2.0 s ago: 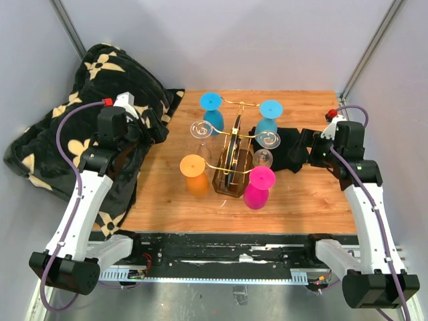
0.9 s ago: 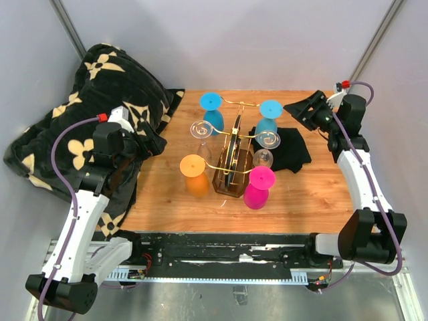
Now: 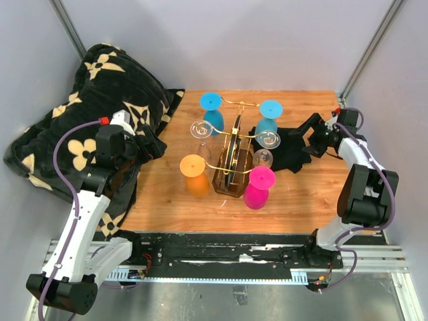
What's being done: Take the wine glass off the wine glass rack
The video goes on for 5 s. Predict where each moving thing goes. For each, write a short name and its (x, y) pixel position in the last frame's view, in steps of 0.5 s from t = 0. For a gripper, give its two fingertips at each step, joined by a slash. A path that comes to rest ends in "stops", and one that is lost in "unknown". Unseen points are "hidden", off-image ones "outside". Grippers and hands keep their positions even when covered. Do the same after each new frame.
black cloth: (283, 148) (284, 147) (286, 143) (288, 143) (297, 139) (300, 138) (300, 138) (303, 137) (324, 127) (332, 124) (332, 124)
robot's right gripper: (290, 134)/(302, 148) (277, 136)/(284, 152) (311, 123)/(327, 136) (276, 130)/(284, 145) (275, 129)/(287, 143) (311, 121)/(328, 133) (294, 126)/(316, 132) (279, 143)/(299, 147) (305, 131)/(324, 137) (305, 97)/(327, 103) (290, 95)/(300, 102)

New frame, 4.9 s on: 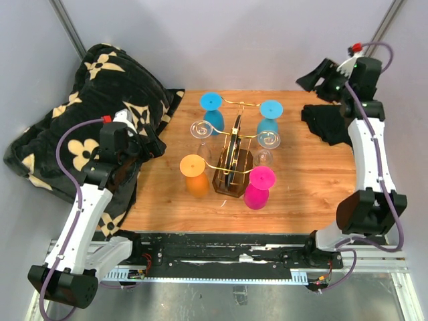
light blue wine glass: (268, 120) (268, 120) (268, 120) (271, 115) (277, 111) (276, 106) (268, 104) (279, 114) (302, 120) (321, 91) (325, 87)
clear wine glass: (265, 149) (265, 149) (265, 149) (266, 149) (267, 148) (272, 144) stops
gold wine glass rack: (233, 150) (233, 150) (233, 150) (234, 150) (235, 149) (240, 147) stops
orange wine glass: (195, 176) (195, 176) (195, 176) (196, 176) (198, 177) (205, 176) (210, 176) stops
pink wine glass: (259, 187) (259, 187) (259, 187) (260, 187) (263, 186) (271, 182) (276, 179) stops
clear wine glass: (203, 142) (203, 142) (203, 142) (203, 142) (204, 142) (209, 142) stops
robot's right gripper: (298, 81)/(311, 88) (283, 109)/(290, 116) (282, 108)/(289, 114) (275, 112)/(276, 112) (278, 108)/(278, 108) (283, 97)/(283, 97) (271, 94)/(271, 94) (277, 109)/(277, 109) (305, 111)/(305, 112) (307, 99)/(307, 99) (307, 105)/(307, 105)

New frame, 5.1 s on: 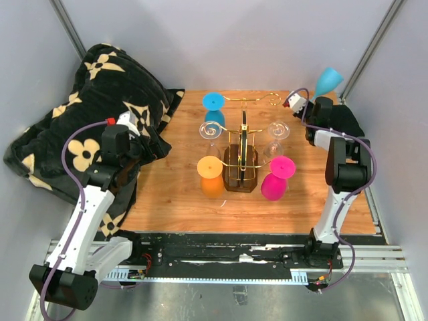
light blue wine glass: (325, 87) (302, 84) (291, 88) (287, 93) stops
robot's right gripper: (307, 105)/(307, 105) (292, 104)/(292, 104) (285, 110)/(285, 109) (284, 119)/(287, 105) (285, 133)/(290, 114) (295, 140)/(307, 128) (313, 127)/(335, 133) (300, 123)/(304, 129) (294, 125)/(296, 128) (284, 131)/(285, 132) (283, 129)/(283, 129)

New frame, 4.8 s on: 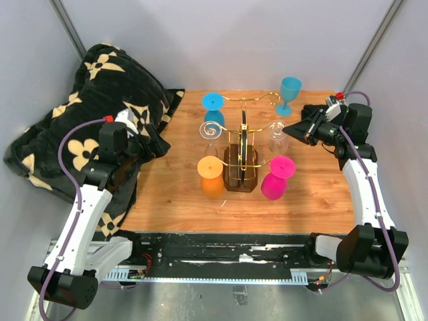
clear wine glass: (278, 138) (281, 134) (280, 131) (277, 134) (306, 128) (279, 94) (192, 122) (183, 113) (174, 118) (171, 120) (171, 121)
robot's left gripper: (149, 152)/(169, 145) (147, 152)/(168, 144) (147, 152)/(168, 144) (146, 152)/(168, 144) (146, 153)/(167, 146) (140, 122)/(163, 116) (138, 101)/(162, 98) (143, 103)/(166, 101) (152, 106)/(172, 106) (155, 104)/(175, 103) (161, 103)/(175, 102)
robot's right gripper: (283, 130)/(283, 130) (288, 127)/(288, 127) (289, 120)/(289, 120) (276, 126)/(277, 126) (305, 132)/(305, 132) (261, 106)/(261, 106) (197, 155)/(197, 155) (191, 148)/(191, 148) (182, 150)/(182, 150) (179, 154)/(179, 154) (179, 155)/(178, 155)

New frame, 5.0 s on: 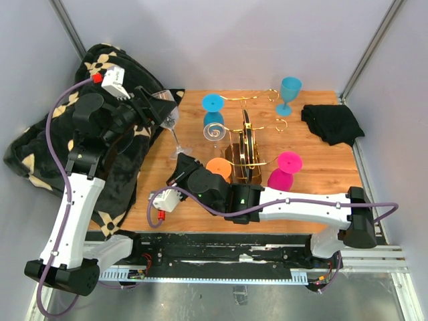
blue wine glass: (213, 115) (213, 115) (213, 115) (213, 115) (213, 115) (213, 115) (213, 115) (213, 115) (213, 115) (213, 115) (220, 109)
robot's left gripper: (161, 103)/(175, 102) (154, 107)/(171, 107) (159, 115)/(177, 116) (161, 108)/(179, 108) (164, 111)/(181, 111) (163, 113)/(183, 113) (161, 112)/(183, 110) (152, 104)/(176, 100) (140, 88)/(166, 83) (133, 86)/(159, 80) (129, 86)/(156, 79)
robot's right gripper: (179, 156)/(178, 154) (191, 157)/(193, 132) (238, 118)/(268, 94) (258, 116)/(289, 97) (253, 120)/(281, 102) (257, 118)/(285, 102) (248, 120)/(274, 108) (228, 112)/(241, 112) (216, 108)/(227, 110) (213, 104)/(224, 106) (214, 106)/(216, 106)

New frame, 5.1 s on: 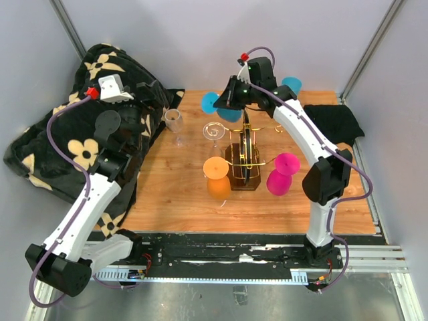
blue wine glass: (222, 108) (225, 104) (221, 98) (228, 99) (231, 99) (213, 87) (202, 88) (284, 79) (347, 106) (365, 131) (372, 144)
orange wine glass: (217, 178) (214, 175) (207, 168) (206, 164) stops
pink wine glass: (283, 174) (280, 176) (272, 177) (269, 177) stops
clear wine glass: (215, 143) (215, 140) (211, 135) (213, 132) stops
robot's left gripper: (129, 87)/(156, 80) (129, 86)/(156, 81) (127, 86)/(154, 81) (125, 86)/(153, 81) (131, 91)/(158, 85) (135, 92)/(161, 86) (119, 78)/(147, 71) (103, 83)/(132, 74) (111, 88)/(139, 79) (119, 96)/(145, 88) (118, 100)/(143, 92)
robot's right gripper: (215, 105)/(215, 105) (220, 98)/(220, 99) (219, 91)/(219, 91) (227, 89)/(227, 90) (231, 96)/(231, 96) (218, 90)/(218, 90) (200, 84)/(200, 84) (263, 108)/(264, 108) (334, 128)/(334, 128) (342, 149)/(342, 149) (349, 162)/(349, 161)

